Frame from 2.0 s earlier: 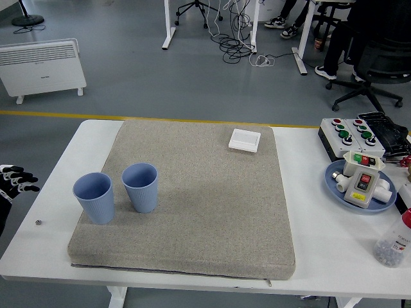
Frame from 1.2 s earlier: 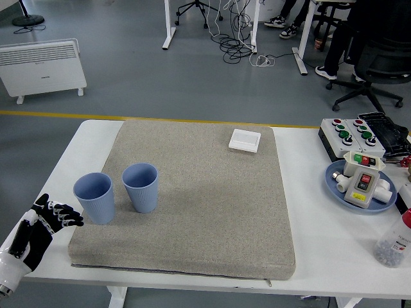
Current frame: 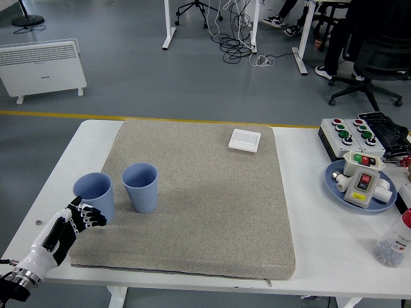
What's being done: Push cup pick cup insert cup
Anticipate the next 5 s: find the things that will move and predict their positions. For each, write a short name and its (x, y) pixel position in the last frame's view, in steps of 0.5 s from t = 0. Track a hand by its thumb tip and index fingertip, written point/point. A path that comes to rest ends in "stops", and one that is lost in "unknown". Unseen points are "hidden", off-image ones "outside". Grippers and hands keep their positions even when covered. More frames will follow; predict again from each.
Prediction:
blue ribbed cup: (96, 198) (96, 198) (96, 196) (96, 194) (98, 191) (100, 188) (103, 184) (107, 178) (109, 173) (110, 170) (111, 168)
black and white robot hand: (80, 198)/(99, 212) (82, 201)/(100, 216) (85, 199)/(102, 214) (84, 196)/(101, 211) (88, 194)/(104, 209) (90, 190)/(106, 205) (94, 184)/(110, 198) (101, 176)/(117, 192) (103, 171)/(118, 186) (103, 167)/(118, 182) (104, 163)/(119, 178)

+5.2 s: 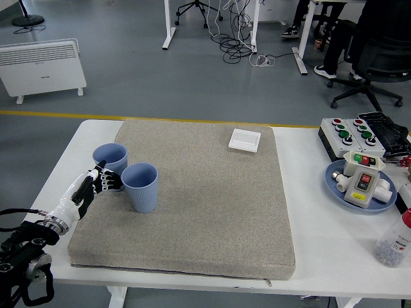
blue ribbed cup: (141, 187) (141, 187) (141, 187) (141, 187) (141, 187) (141, 187) (141, 187) (136, 186) (137, 190) (139, 194) (141, 195)
black and white robot hand: (104, 161)/(119, 176) (87, 158)/(103, 172) (87, 133)/(99, 145) (139, 167)/(147, 144) (161, 207)/(176, 162) (152, 206)/(173, 166) (146, 197)/(169, 165) (144, 193)/(162, 173) (146, 197)/(165, 176) (151, 201)/(168, 181) (155, 201)/(170, 184)

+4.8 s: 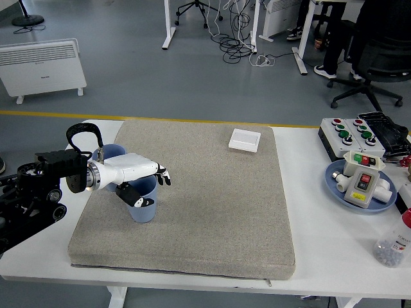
blue ribbed cup: (140, 196) (143, 195) (146, 189) (135, 153) (114, 124) (101, 128) (100, 135) (101, 139) (103, 143) (109, 162) (109, 162)
black and white robot hand: (153, 201)/(170, 184) (156, 200)/(171, 184) (159, 194)/(175, 178) (148, 159)/(164, 142) (129, 127)/(143, 110) (119, 129)/(129, 113) (118, 135)/(128, 120) (118, 140)/(128, 125) (119, 146)/(130, 126) (127, 147)/(133, 117) (125, 112)/(129, 86)

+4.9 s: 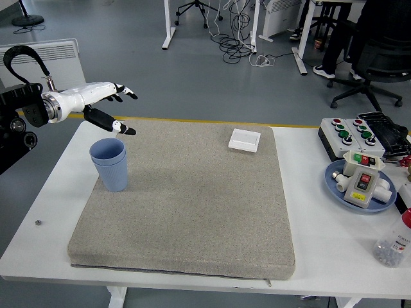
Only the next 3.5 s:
black and white robot hand: (135, 133)/(137, 98) (84, 29)/(98, 36) (15, 36)/(21, 43) (0, 129)/(1, 115) (0, 175)/(9, 155) (0, 180)/(19, 163) (0, 175)/(24, 159) (0, 176)/(24, 158)

